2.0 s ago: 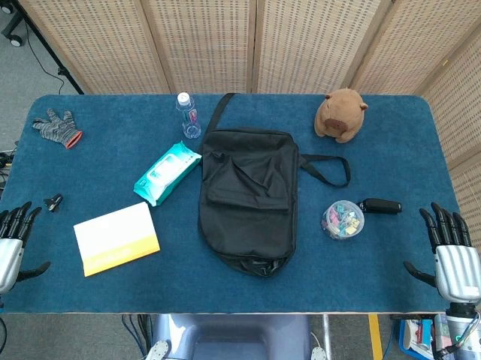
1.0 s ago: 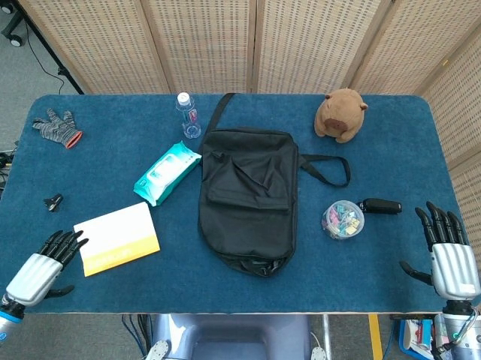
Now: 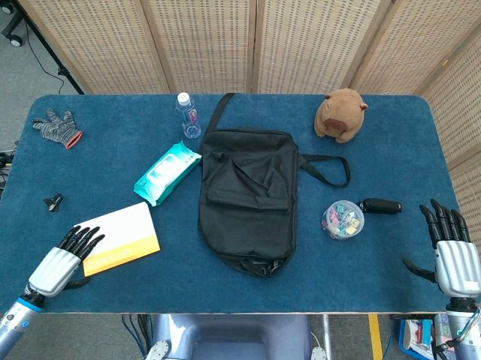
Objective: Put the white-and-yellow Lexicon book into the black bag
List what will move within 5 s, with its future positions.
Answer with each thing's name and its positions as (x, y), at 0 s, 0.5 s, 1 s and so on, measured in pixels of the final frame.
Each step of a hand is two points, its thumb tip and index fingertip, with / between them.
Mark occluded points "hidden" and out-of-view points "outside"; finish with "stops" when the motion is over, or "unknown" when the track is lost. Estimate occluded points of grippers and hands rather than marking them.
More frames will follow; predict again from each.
white-and-yellow Lexicon book: (116, 238) (120, 234) (122, 229) (122, 226) (124, 223) (127, 218) (127, 209) (118, 206) (116, 205) (112, 202) (111, 202)
left robot hand: (90, 278)/(104, 236) (89, 270)/(103, 228) (90, 260)/(104, 223) (94, 253)/(106, 228) (95, 247)/(100, 237) (99, 235)/(104, 226) (100, 214)/(101, 207) (89, 209)/(90, 202) (86, 209)/(87, 202) (81, 207)/(83, 200) (81, 207)/(82, 200)
right robot hand: (403, 259)/(421, 205) (403, 259)/(421, 205) (403, 259)/(420, 205) (404, 260)/(420, 205) (403, 261)/(419, 207) (392, 270)/(398, 213) (331, 264)/(319, 208) (289, 273)/(271, 223) (254, 265)/(238, 227) (244, 251)/(228, 222) (243, 236)/(237, 220)

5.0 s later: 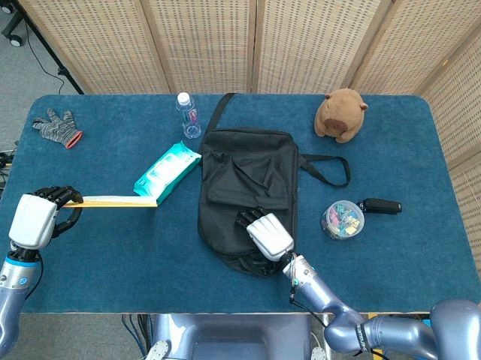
white-and-yellow Lexicon book: (111, 202) (116, 204) (123, 207) (141, 215) (172, 222) (195, 220) (195, 215) (216, 220) (231, 221) (236, 215) (238, 207)
left robot hand: (81, 207)/(82, 200) (85, 210)/(86, 202) (91, 213)/(93, 204) (109, 220)/(113, 211) (142, 229)/(149, 221) (173, 233)/(180, 228) (181, 231)/(188, 228) (201, 242)/(209, 243) (220, 244)/(228, 246) (230, 237)/(237, 237) (239, 228)/(247, 224)
right robot hand: (243, 236)/(237, 220) (245, 228)/(240, 218) (248, 218)/(241, 207) (257, 204)/(251, 190) (265, 194)/(262, 179) (265, 194)/(261, 179) (264, 195)/(260, 180) (264, 197)/(260, 182) (267, 195)/(263, 180) (270, 194)/(266, 178) (271, 193)/(266, 178)

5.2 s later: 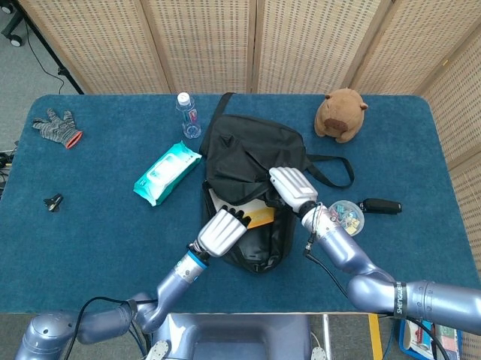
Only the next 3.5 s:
white-and-yellow Lexicon book: (238, 204) (241, 203) (244, 206) (246, 210) (247, 210) (247, 213) (246, 218) hidden
black bag: (252, 191) (252, 192) (254, 192) (254, 192) (255, 192) (254, 194) (252, 199) (250, 201)
left robot hand: (243, 225)/(250, 219) (249, 226)/(256, 214) (252, 230)/(261, 209) (241, 237)/(256, 206) (191, 241)/(209, 202) (128, 233)/(141, 188) (93, 222)/(94, 172) (85, 219)/(83, 167)
right robot hand: (271, 193)/(267, 178) (268, 192)/(263, 176) (270, 189)/(264, 173) (274, 184)/(269, 168) (281, 185)/(276, 170) (274, 206)/(268, 191) (249, 238)/(239, 220) (234, 254)/(222, 229)

